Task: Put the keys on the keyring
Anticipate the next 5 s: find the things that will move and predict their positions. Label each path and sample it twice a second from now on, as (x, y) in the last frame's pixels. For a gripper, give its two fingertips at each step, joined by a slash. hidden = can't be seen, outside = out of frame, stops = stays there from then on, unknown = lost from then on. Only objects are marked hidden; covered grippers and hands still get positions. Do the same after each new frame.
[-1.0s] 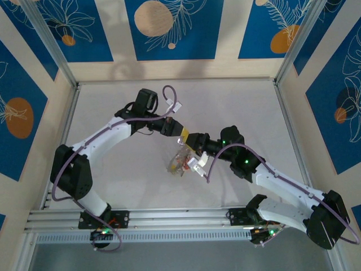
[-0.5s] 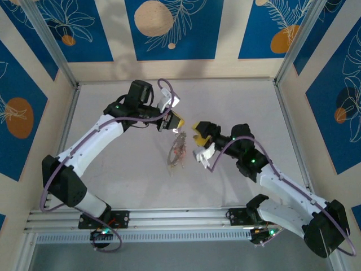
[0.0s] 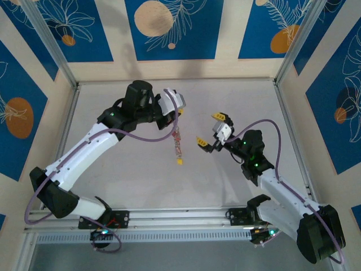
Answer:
large metal keyring with tagged keys: (177, 139) (176, 123) (198, 120) (191, 124) (187, 123) (180, 125) (173, 128) stops
robot's left gripper: (182, 110)/(182, 110) (185, 94)/(185, 94) (199, 98)/(199, 98) (197, 101)/(197, 101) (179, 100)/(179, 100) (162, 110)/(162, 110) (153, 113)/(154, 113) (136, 121)/(142, 120) (111, 123)/(132, 124) (112, 130)/(132, 133) (110, 130)/(129, 132)
robot's right gripper: (198, 136)/(212, 116) (208, 138)/(226, 129) (222, 133)/(240, 130) (228, 130)/(247, 130) (229, 131)/(248, 132) (230, 131)/(249, 132) (229, 133)/(249, 133) (230, 135)/(250, 134) (224, 133)/(244, 131) (228, 125)/(247, 124) (228, 125)/(247, 125)

